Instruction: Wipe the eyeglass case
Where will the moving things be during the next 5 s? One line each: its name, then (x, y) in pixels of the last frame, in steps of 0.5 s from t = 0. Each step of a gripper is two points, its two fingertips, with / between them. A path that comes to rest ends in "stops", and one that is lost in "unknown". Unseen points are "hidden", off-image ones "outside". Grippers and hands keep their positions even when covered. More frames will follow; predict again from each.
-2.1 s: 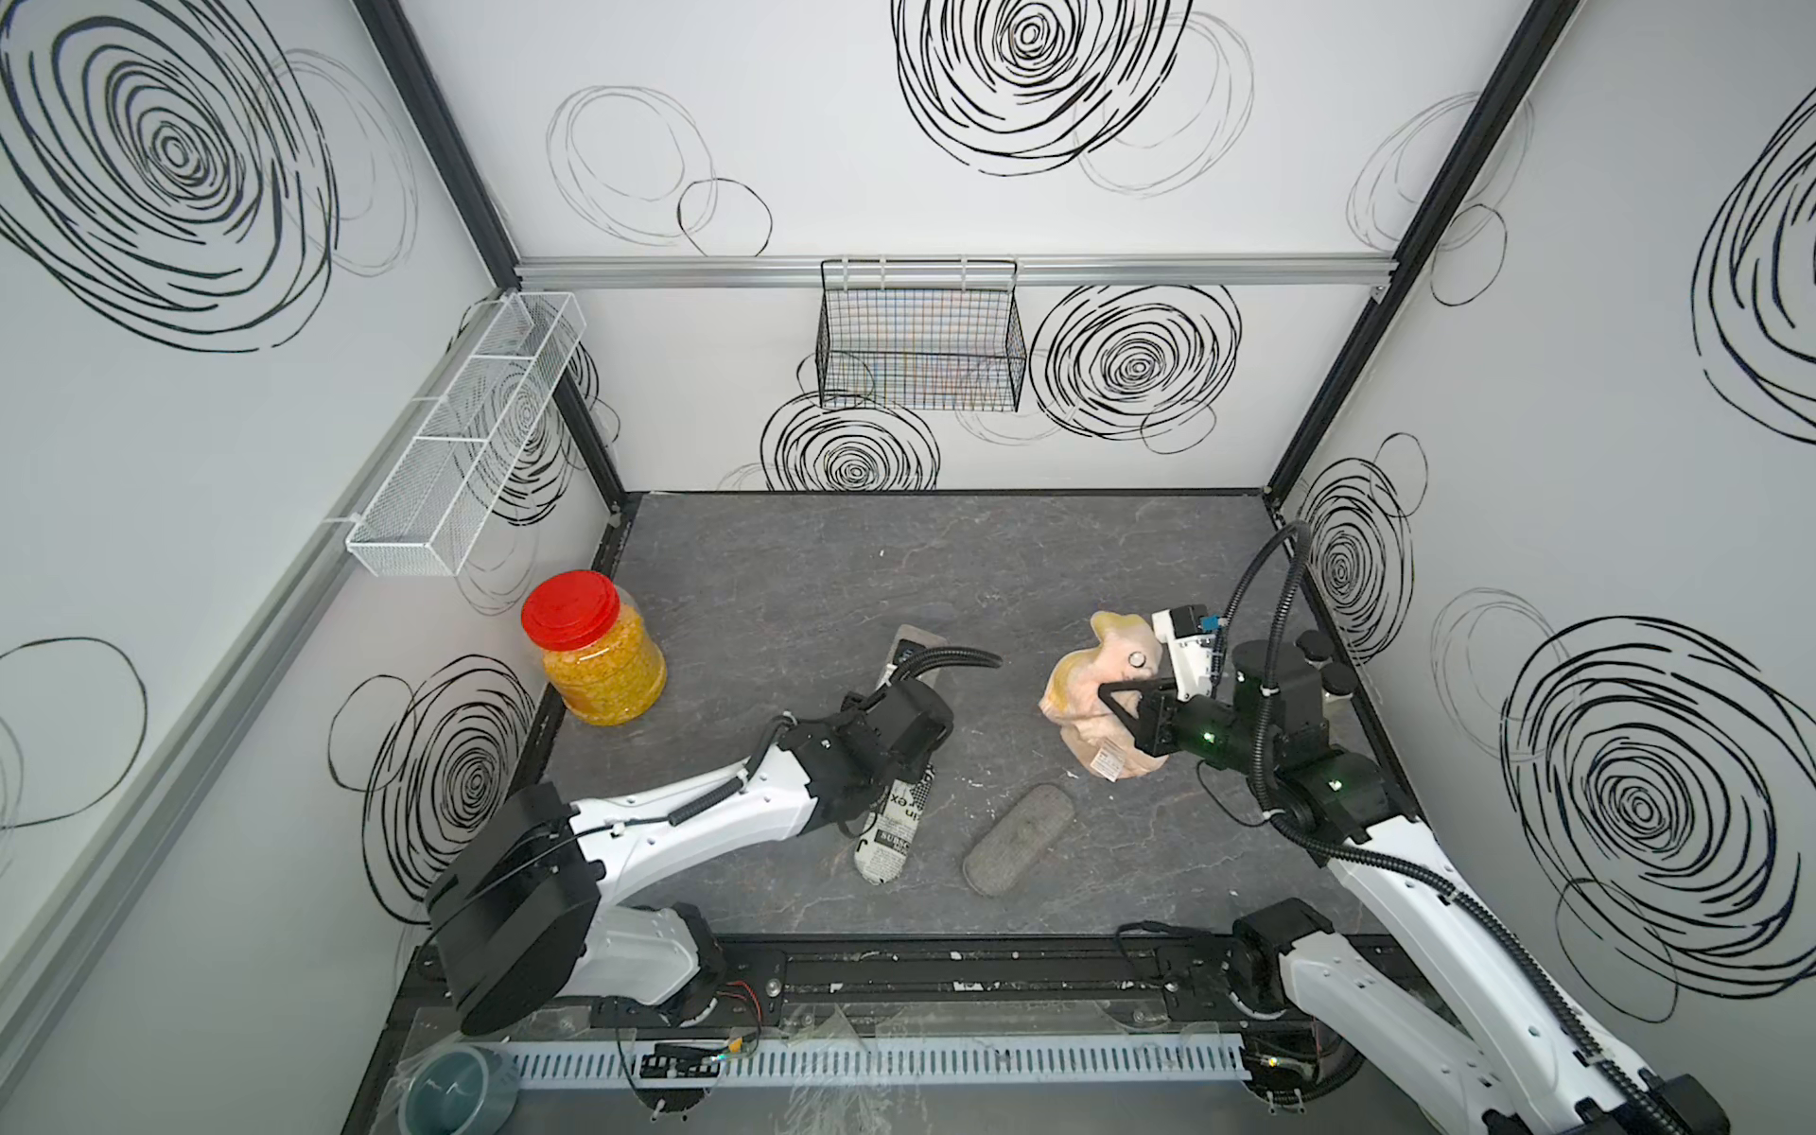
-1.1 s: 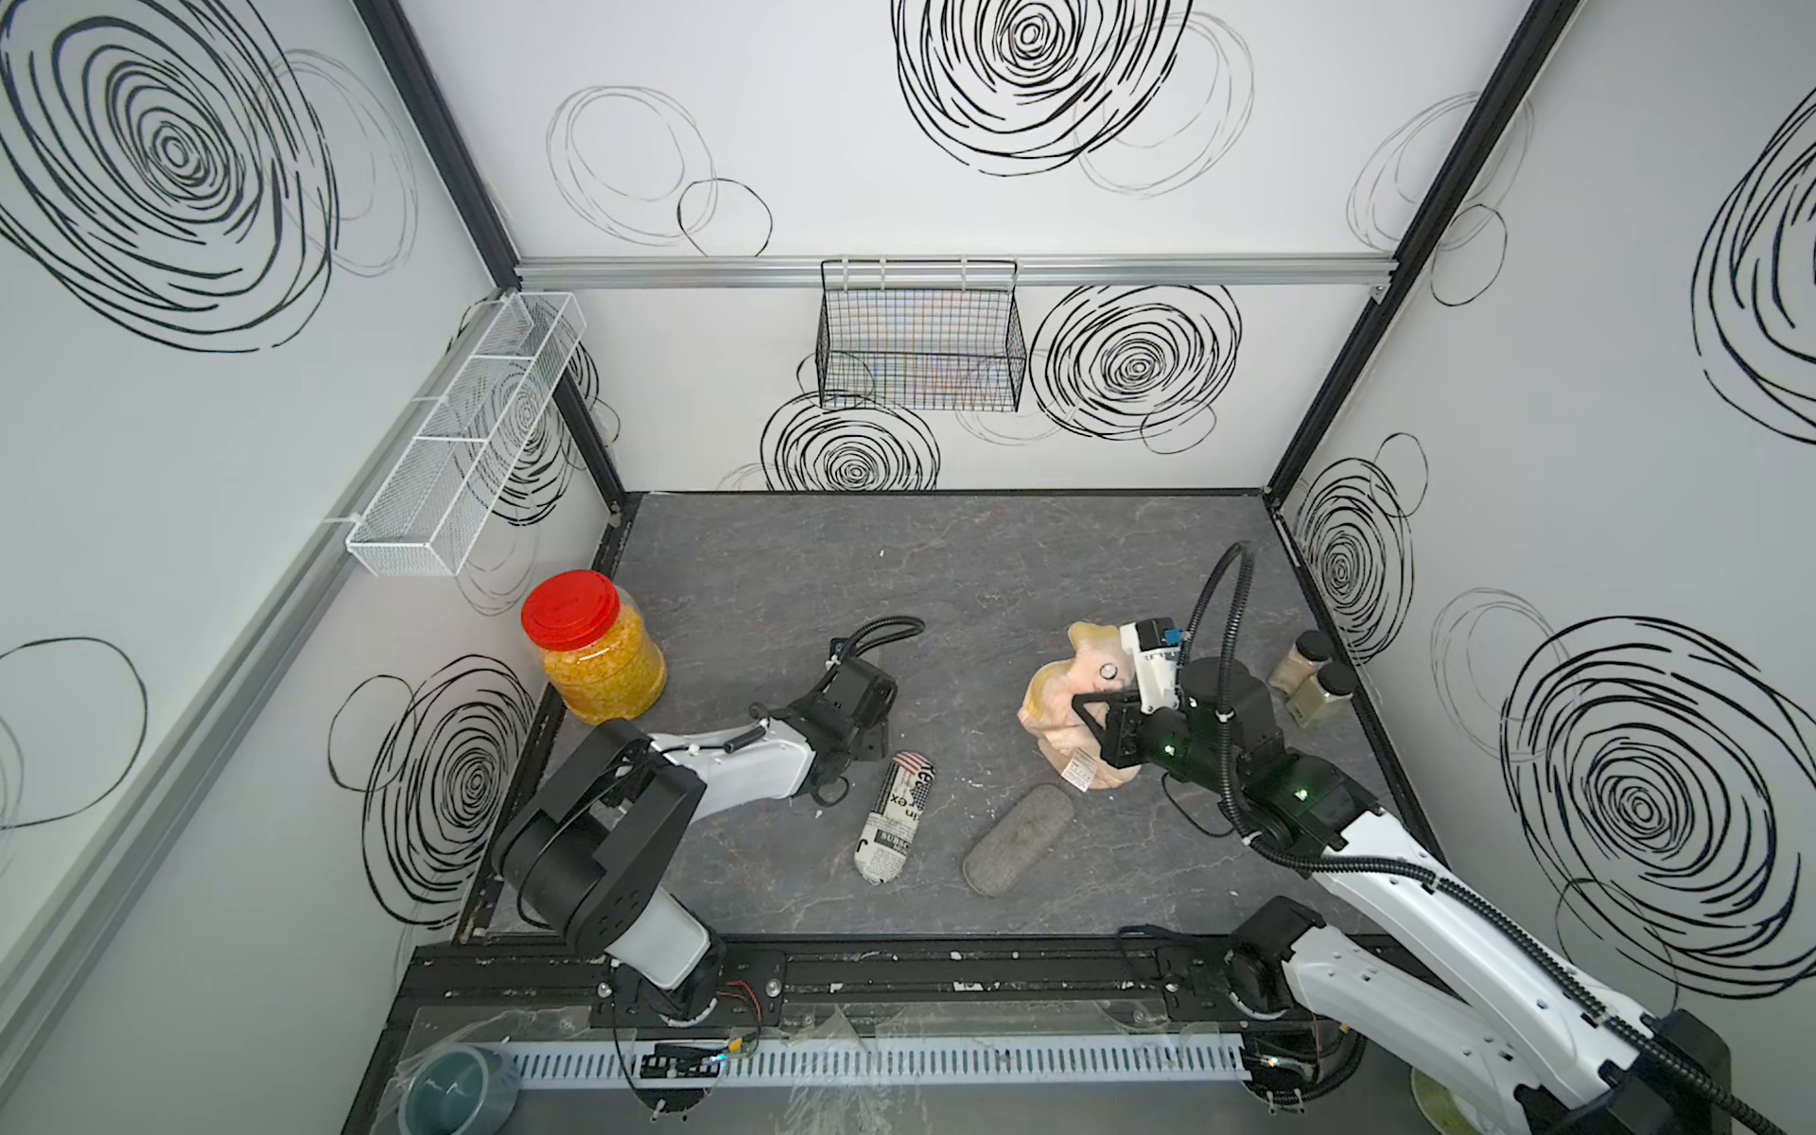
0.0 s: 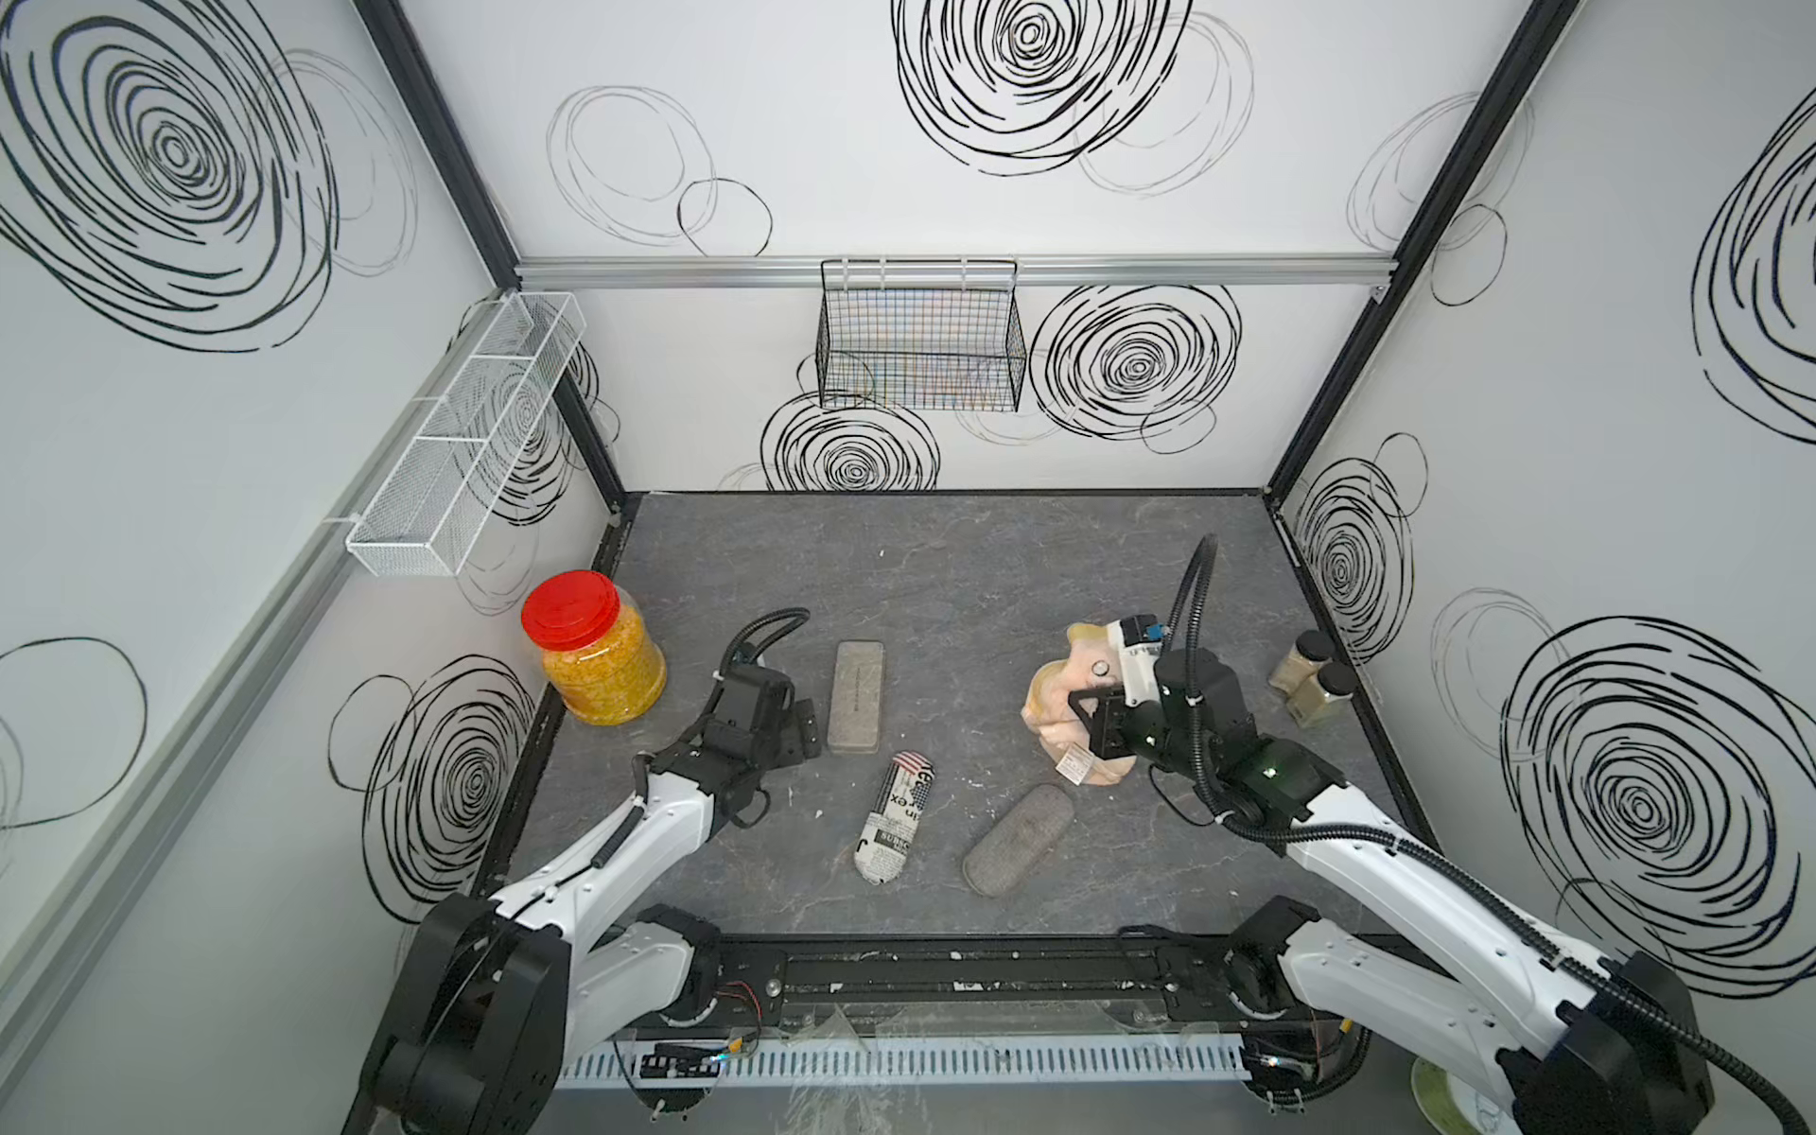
grey rectangular eyeglass case: (857, 695) (860, 695) (880, 691) (894, 683) (897, 678) (897, 678) (897, 678) (896, 680) (894, 692) stops
robot's left gripper: (743, 733)/(808, 720) (771, 754)/(832, 751) (811, 745)/(870, 748) (864, 728)/(919, 735) (910, 717)/(964, 727) (870, 646)/(925, 655) (833, 630)/(888, 634) (831, 634)/(885, 639) (804, 661)/(859, 668) (813, 669)/(873, 679) (840, 688)/(901, 723)

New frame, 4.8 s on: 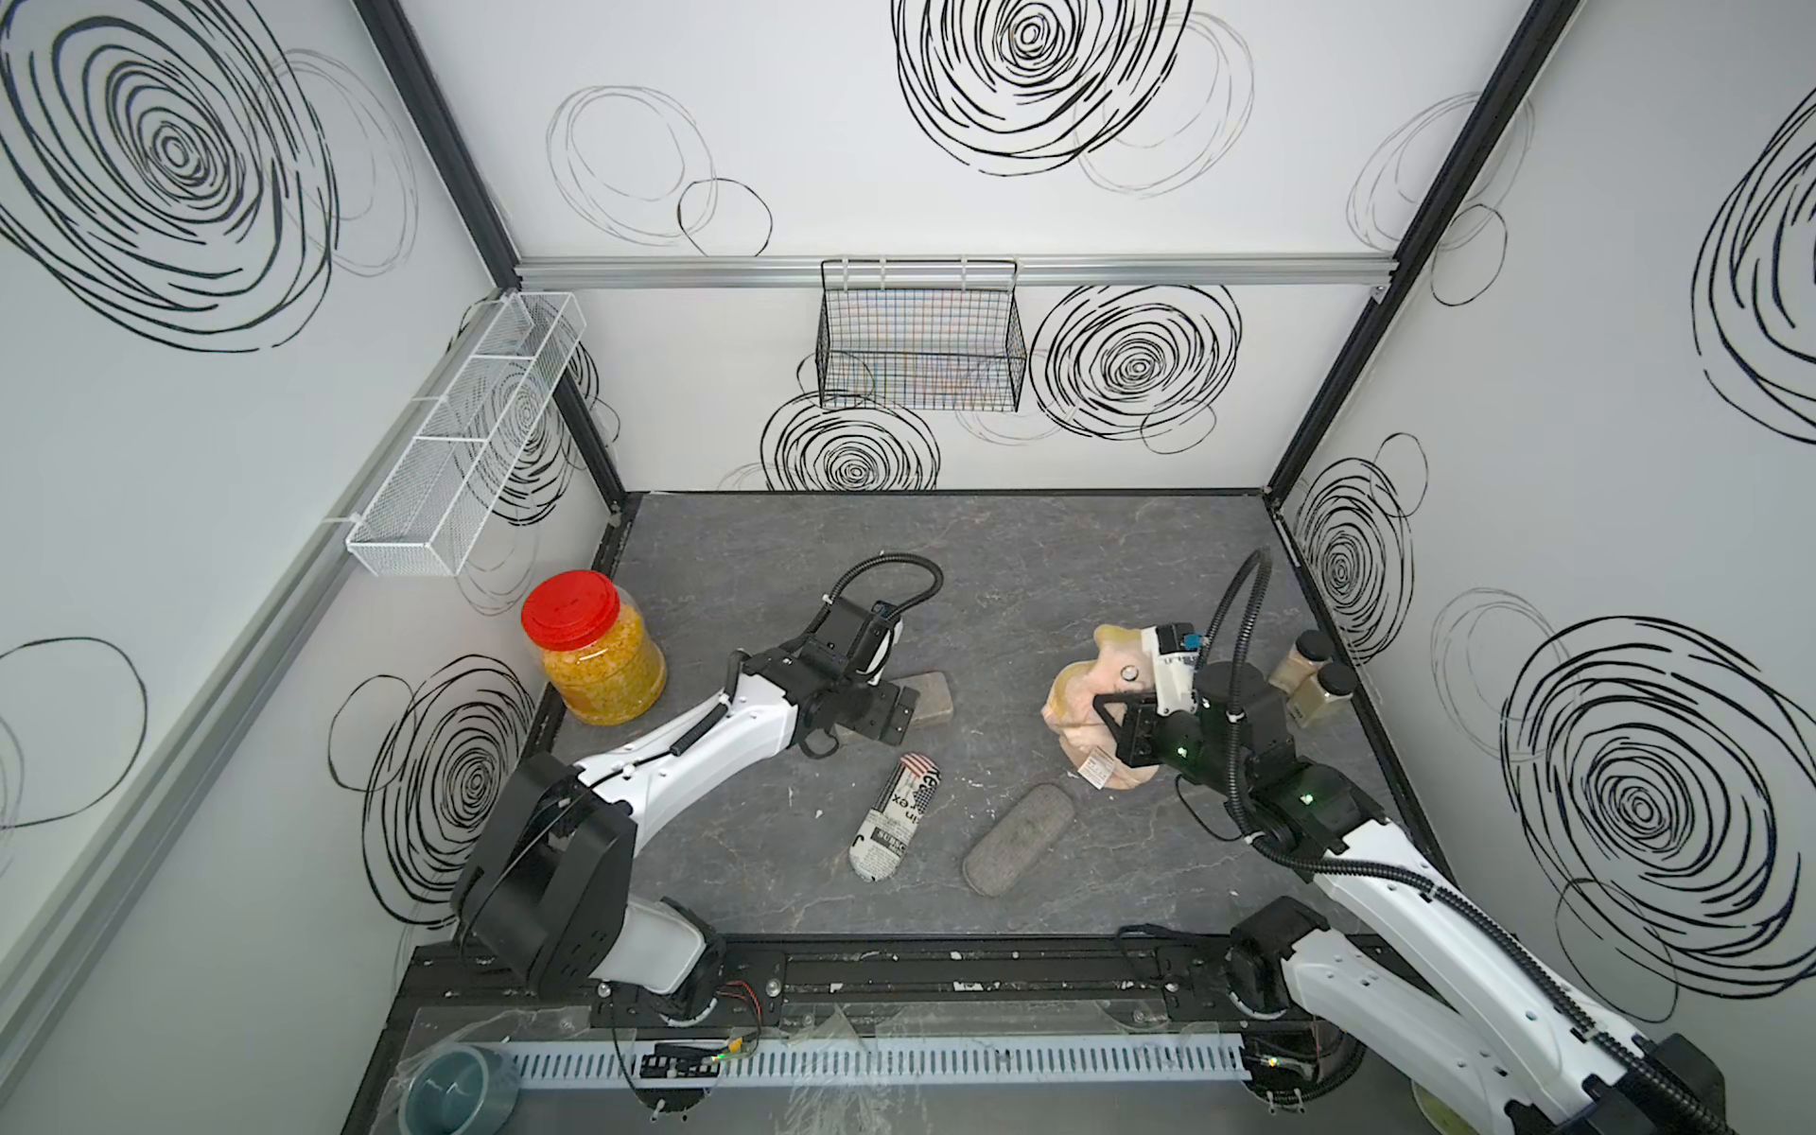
grey rectangular eyeglass case: (894, 704) (894, 704) (894, 702) (894, 701) (894, 704) (888, 707) (931, 712) (964, 724) (973, 740) (975, 752) (971, 759)
pink and yellow cloth: (1104, 704) (1108, 706) (1112, 708) (1115, 709) (1115, 709) (1115, 712) (1085, 680) (1047, 667) (1047, 669) (1024, 680) (997, 693)
robot's left gripper: (844, 686)/(906, 714) (849, 691)/(903, 734) (844, 688)/(894, 733) (860, 688)/(910, 731) (843, 711)/(890, 745) (844, 724)/(885, 750) (889, 692)/(931, 718) (933, 723)/(972, 754) (943, 732)/(981, 766) stops
robot's right gripper: (1097, 701)/(1105, 700) (1100, 699)/(1107, 698) (1108, 704)/(1115, 703) (1110, 705)/(1118, 705) (1110, 707)/(1117, 707) (1110, 707)/(1117, 707) (1088, 695)/(1095, 694) (1028, 678)/(1033, 675) (1039, 666)/(1046, 664) (992, 684)/(998, 682) (1007, 667)/(1013, 665)

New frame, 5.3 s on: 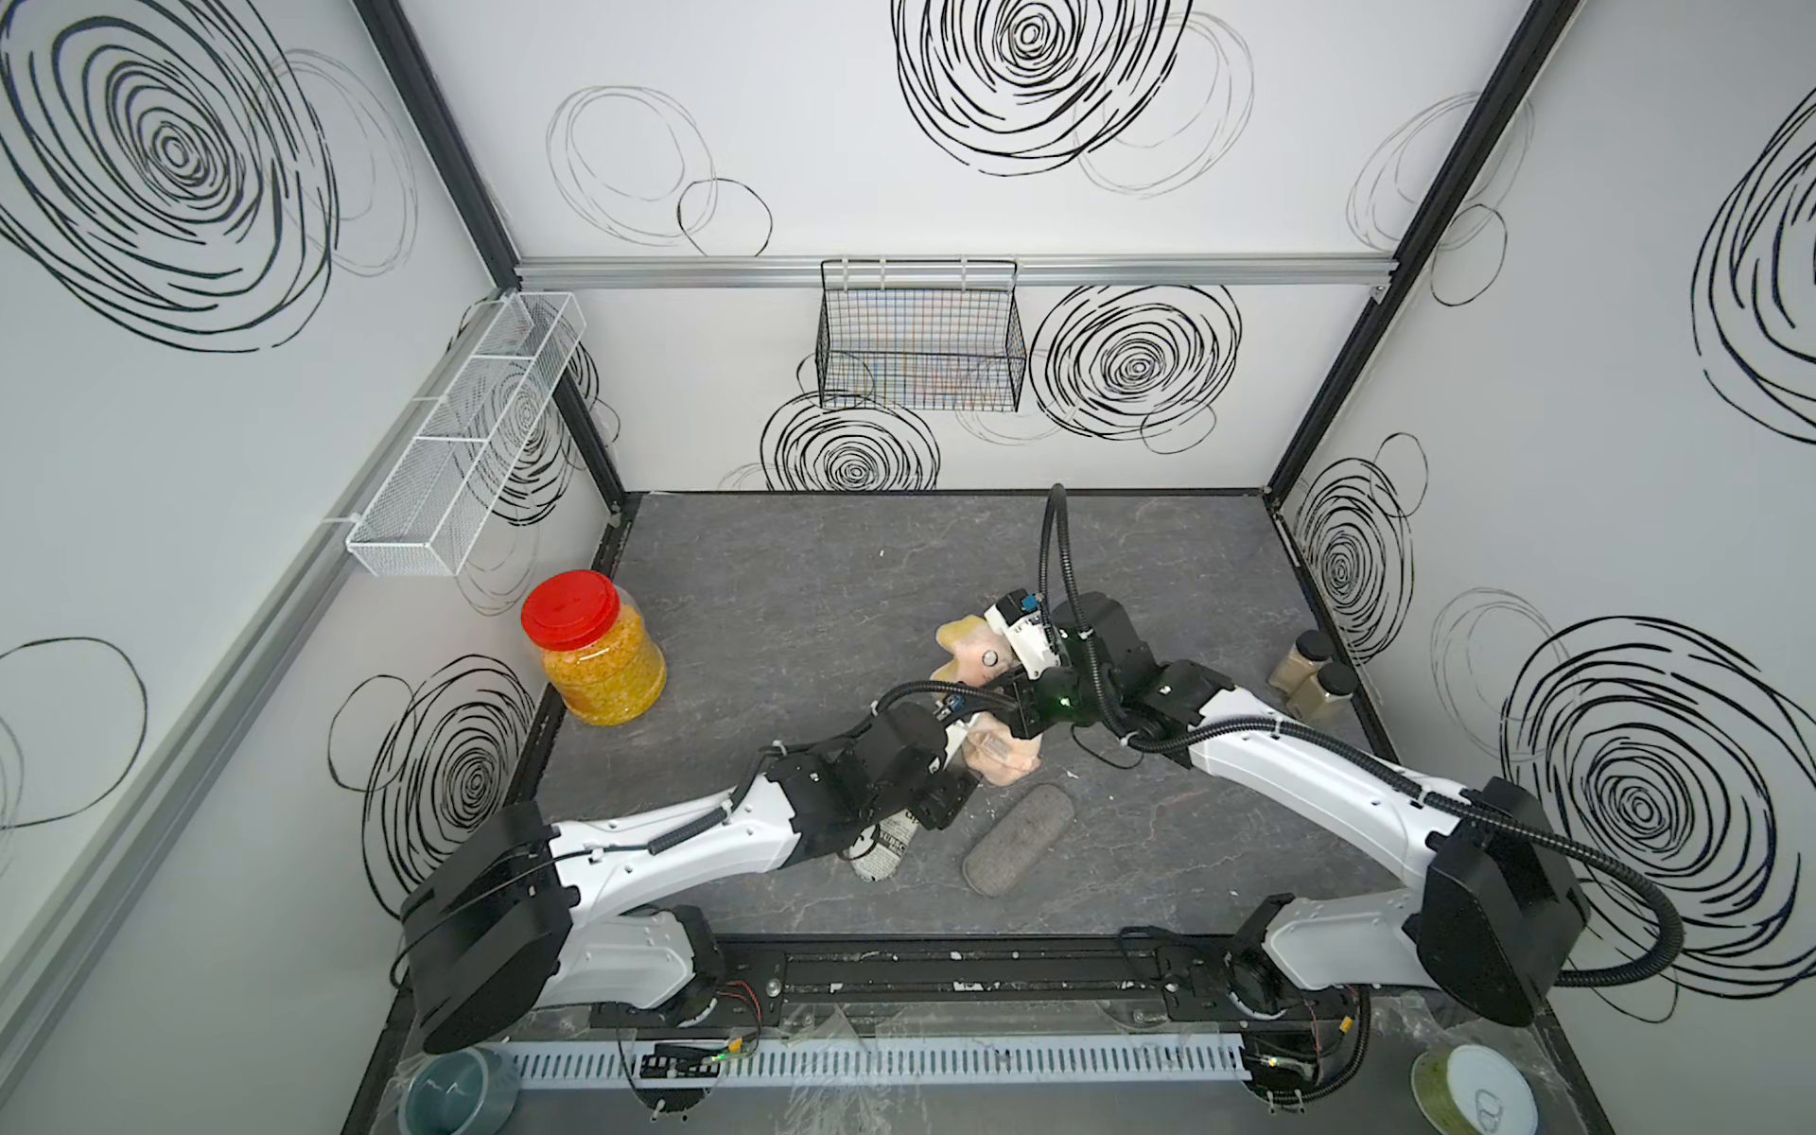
grey rectangular eyeglass case: (968, 760) (962, 760) (968, 758) (963, 764) (965, 765) (967, 764) (965, 766) (933, 720) stops
pink and yellow cloth: (990, 698) (1010, 672) (1027, 670) (995, 683) (1004, 680) (1021, 677) (1019, 681) (1011, 682) (984, 682) stops
robot's left gripper: (939, 737)/(978, 775) (933, 738)/(973, 776) (933, 740)/(972, 778) (933, 743)/(973, 782) (932, 746)/(972, 783) (933, 745)/(973, 783) (928, 754)/(968, 791) (903, 743)/(941, 760) stops
robot's right gripper: (978, 695)/(985, 692) (1000, 669)/(1007, 667) (1025, 652)/(1032, 651) (995, 674)/(1001, 673) (981, 684)/(987, 682) (1002, 674)/(1009, 672) (1016, 666)/(1023, 665) (1026, 671)/(1032, 669) (958, 698)/(963, 695) (958, 697)/(964, 693) (994, 661)/(1000, 658)

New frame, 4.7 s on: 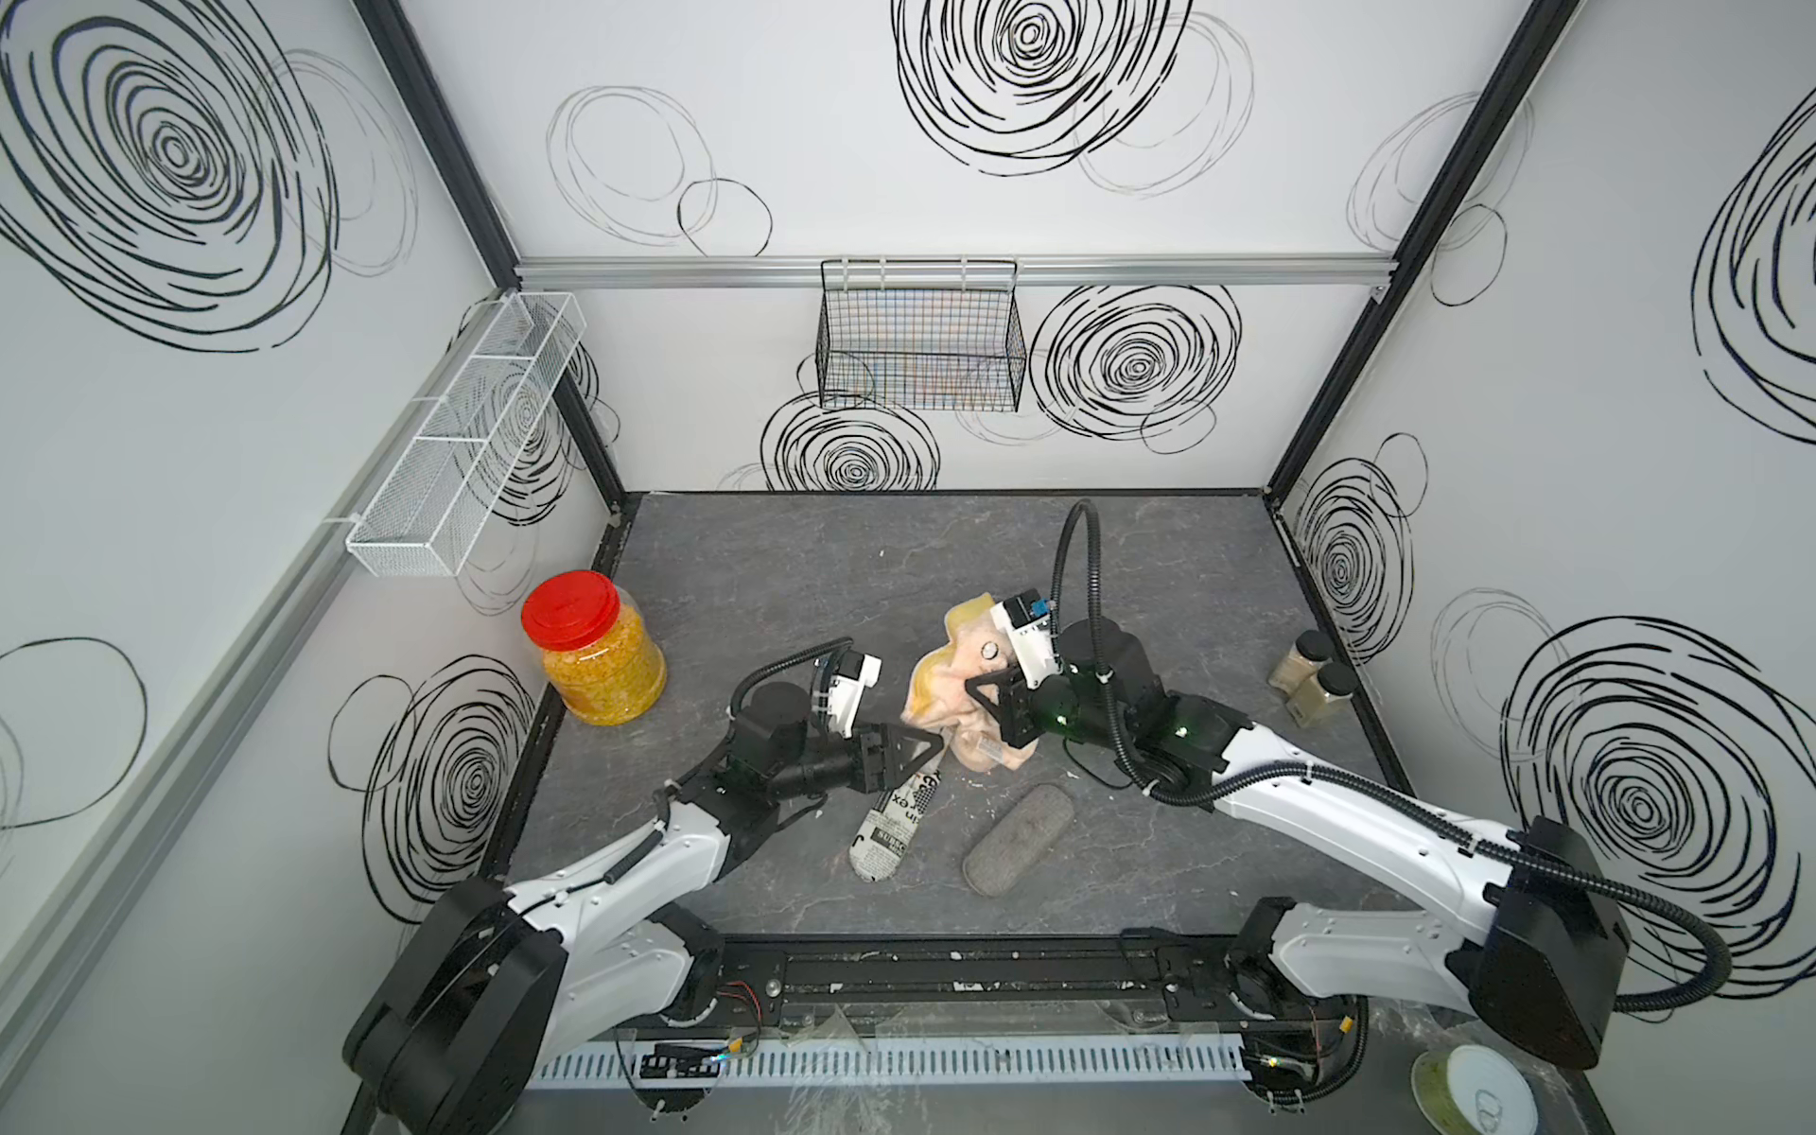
grey rectangular eyeglass case: (934, 712) (936, 712) (938, 712) (939, 712) (945, 712) (947, 712) (947, 713) (945, 713) (949, 682) (955, 668) (969, 680)
pink and yellow cloth: (970, 684) (970, 690) (972, 687) (973, 685) (988, 670) (993, 668) (983, 681) (987, 688) (1057, 650) (1045, 688) (1029, 684)
robot's right gripper: (972, 681)/(979, 677) (968, 690)/(974, 686) (991, 668)/(998, 664) (991, 665)/(998, 662) (997, 664)/(1004, 661) (983, 680)/(989, 676) (981, 686)/(987, 682) (969, 700)/(975, 696) (1073, 643)/(1081, 642) (1020, 699)/(1027, 695) (1012, 676)/(1019, 672)

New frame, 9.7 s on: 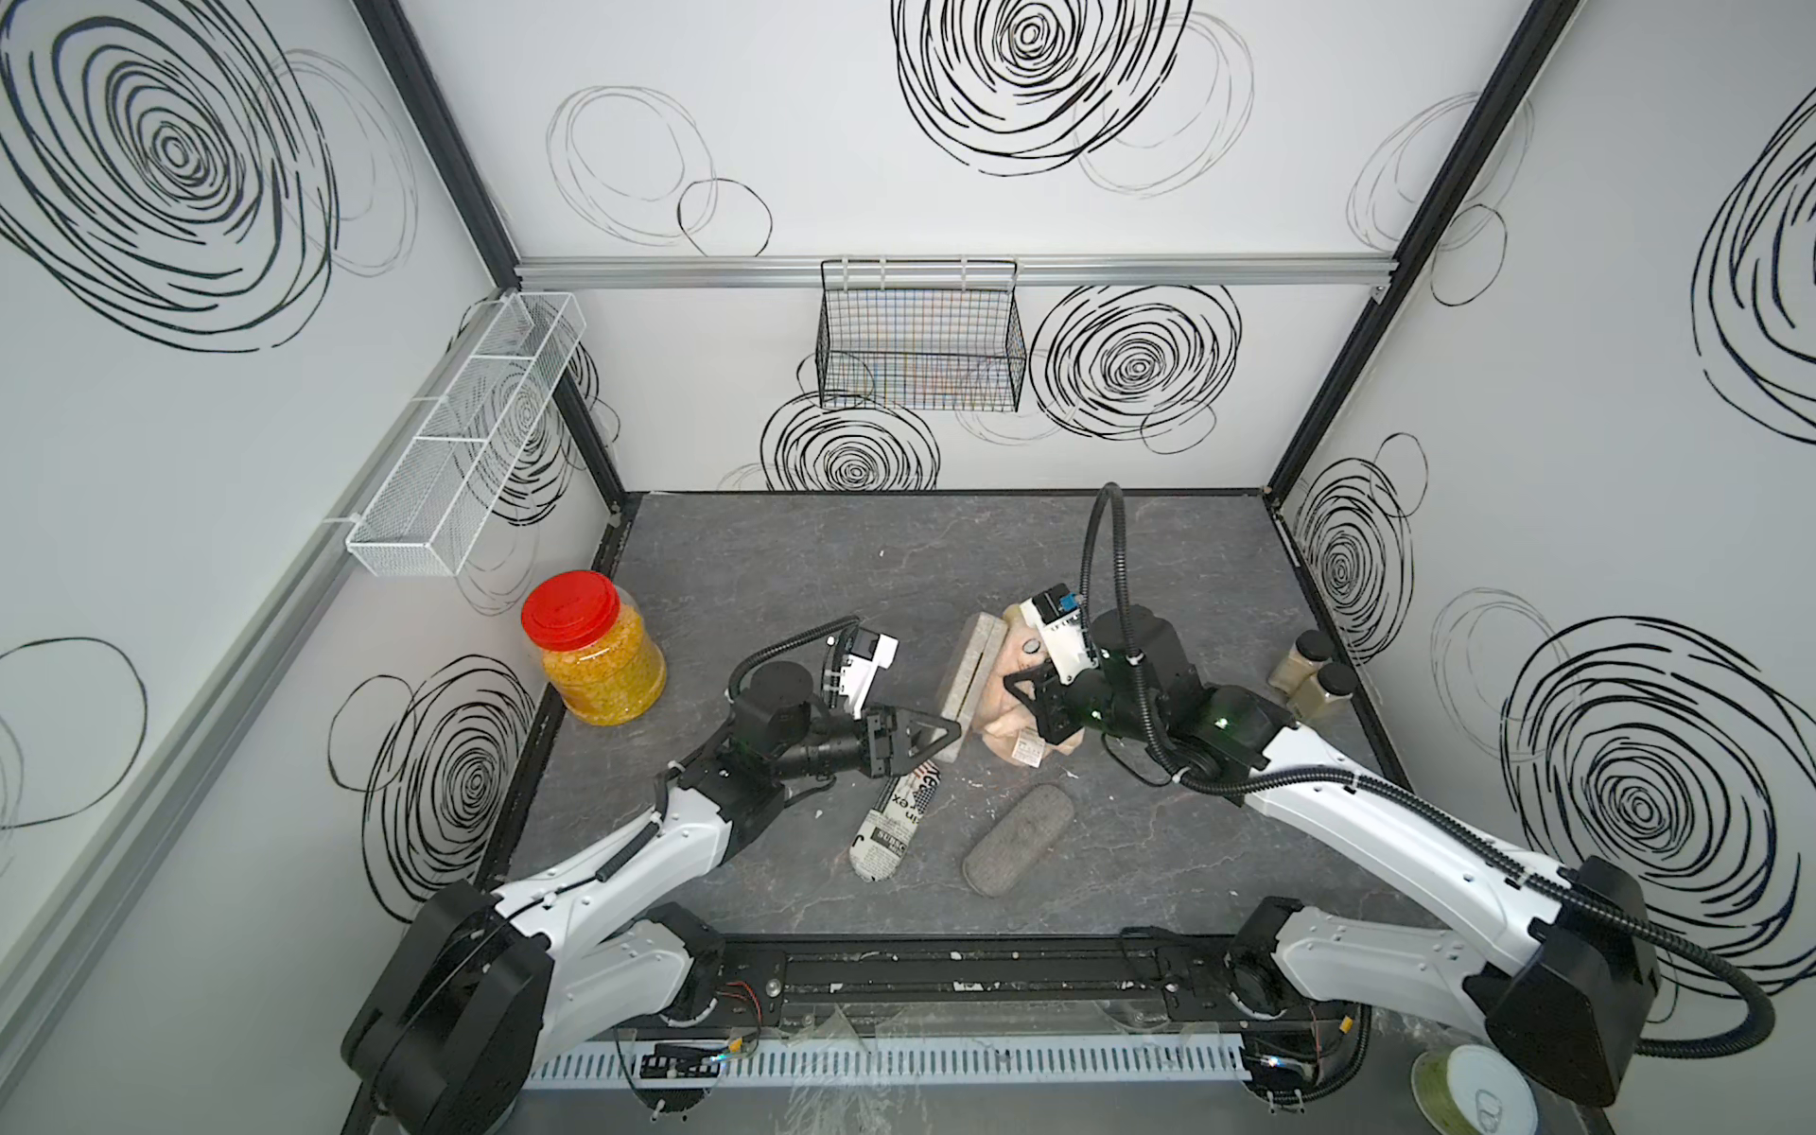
grey rectangular eyeglass case: (968, 687) (982, 699) (995, 711) (1003, 716) (1007, 718) (1004, 719) (1002, 721) (999, 721) (999, 724) (991, 719) (928, 675)
pink and yellow cloth: (1027, 684) (1057, 649) (1079, 621) (1070, 615) (1067, 603) (1054, 625) (1041, 647) (1036, 627) (1037, 651) (1046, 647) (1094, 648)
robot's left gripper: (939, 727)/(959, 733) (939, 731)/(959, 738) (966, 747)/(980, 763) (971, 750)/(985, 767) (973, 752)/(987, 769) (971, 752)/(985, 769) (970, 751)/(985, 768) (968, 750)/(983, 768) (967, 753)/(982, 771) (964, 756)/(982, 773) (898, 702)/(933, 712)
robot's right gripper: (1008, 680)/(1015, 676) (1023, 658)/(1031, 655) (1068, 604)/(1072, 602) (1054, 602)/(1058, 602) (1064, 591)/(1066, 590) (1048, 610)/(1051, 609) (1034, 627)/(1038, 627) (1037, 617)/(1039, 615) (1033, 629)/(1036, 628) (1035, 636)/(1039, 635) (1081, 632)/(1088, 632)

